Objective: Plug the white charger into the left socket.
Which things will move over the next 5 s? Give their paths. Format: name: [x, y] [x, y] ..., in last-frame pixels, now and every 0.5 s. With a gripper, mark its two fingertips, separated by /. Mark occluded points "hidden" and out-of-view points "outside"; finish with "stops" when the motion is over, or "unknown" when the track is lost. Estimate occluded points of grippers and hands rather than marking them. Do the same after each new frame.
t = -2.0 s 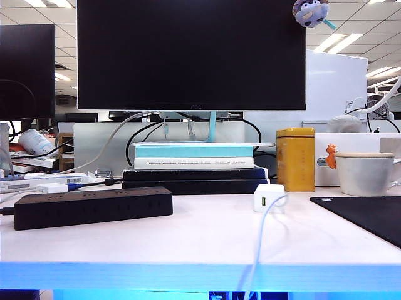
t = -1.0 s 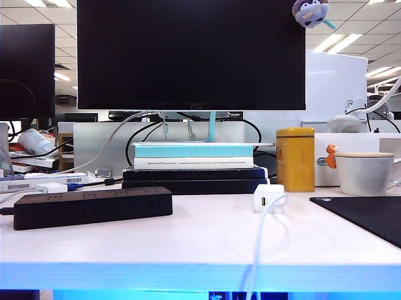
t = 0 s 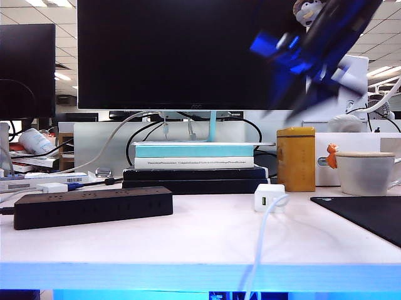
white charger: [269, 198] [269, 198] [270, 197] [235, 147] [178, 60] [163, 11] hidden hidden hidden hidden hidden
robot's right gripper: [270, 111]/[284, 117] [246, 169]/[295, 184] [248, 190]/[298, 203] [236, 184]/[261, 196] [169, 38]/[178, 65] outside outside outside outside outside outside

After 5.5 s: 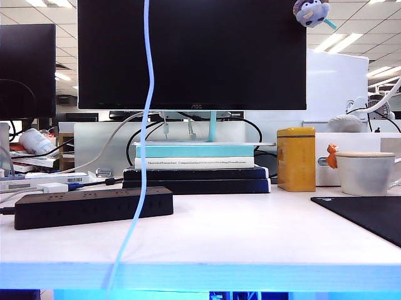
white charger: hidden hidden hidden hidden hidden [129, 7] [117, 50] [139, 131] [156, 142] [146, 156] [147, 148]
robot's left gripper: outside outside outside outside outside [136, 10]/outside [127, 59]/[129, 45] [148, 143]/[151, 135] [163, 154]/[169, 149] [154, 168]/[163, 164] [156, 158]/[164, 153]

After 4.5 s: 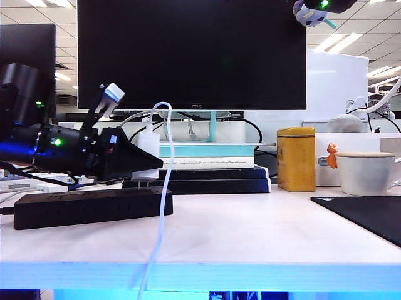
white charger: [146, 156] [147, 148] [150, 156] [153, 159] stops
robot's left gripper: [154, 168]/[163, 164] [156, 158]/[164, 153] [158, 166]/[169, 163] [160, 173]/[170, 170] stops
robot's right gripper: outside outside outside outside outside outside [177, 58]/[177, 58] [187, 70]/[188, 71] [167, 110]/[167, 110] [159, 125]/[159, 125] [153, 126]/[153, 126]

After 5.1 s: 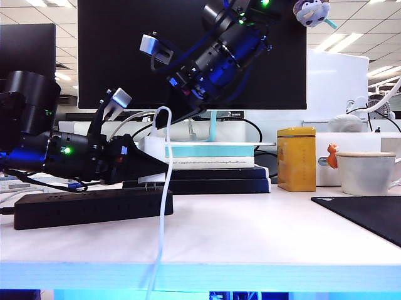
white charger: [152, 159] [152, 163] [152, 164] [152, 165] [152, 166] [152, 166] [152, 166] [153, 166] [151, 166] stops
robot's left gripper: [161, 173]/[171, 170] [161, 176]/[170, 173] [161, 177]/[170, 176] [161, 178]/[169, 178] [161, 178]/[169, 179] [161, 179]/[169, 180] [160, 181]/[169, 183] [161, 181]/[169, 183] [160, 180]/[168, 183] [159, 182]/[167, 184] [158, 184]/[166, 187]
robot's right gripper: [153, 126]/[153, 126] [156, 138]/[156, 138] [157, 140]/[157, 140] [153, 141]/[153, 141] [157, 144]/[157, 144] [164, 178]/[165, 178] [168, 145]/[168, 145] [156, 124]/[156, 124] [151, 141]/[151, 141] [150, 144]/[151, 144] [150, 150]/[150, 150]

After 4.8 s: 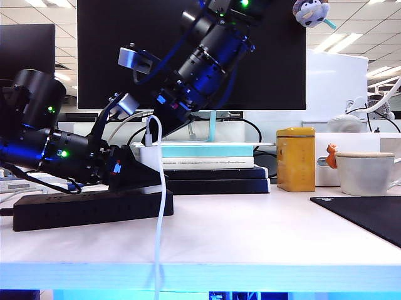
robot's left gripper: [158, 184]/[166, 187] [158, 185]/[166, 189] [140, 190]/[159, 195] [124, 155]/[146, 158] [110, 102]/[112, 102] outside outside outside outside outside outside
robot's right gripper: [145, 149]/[145, 149] [154, 151]/[154, 151] [153, 151]/[154, 151] [152, 145]/[152, 145] [165, 91]/[165, 91] outside outside outside [391, 132]/[392, 132] outside outside

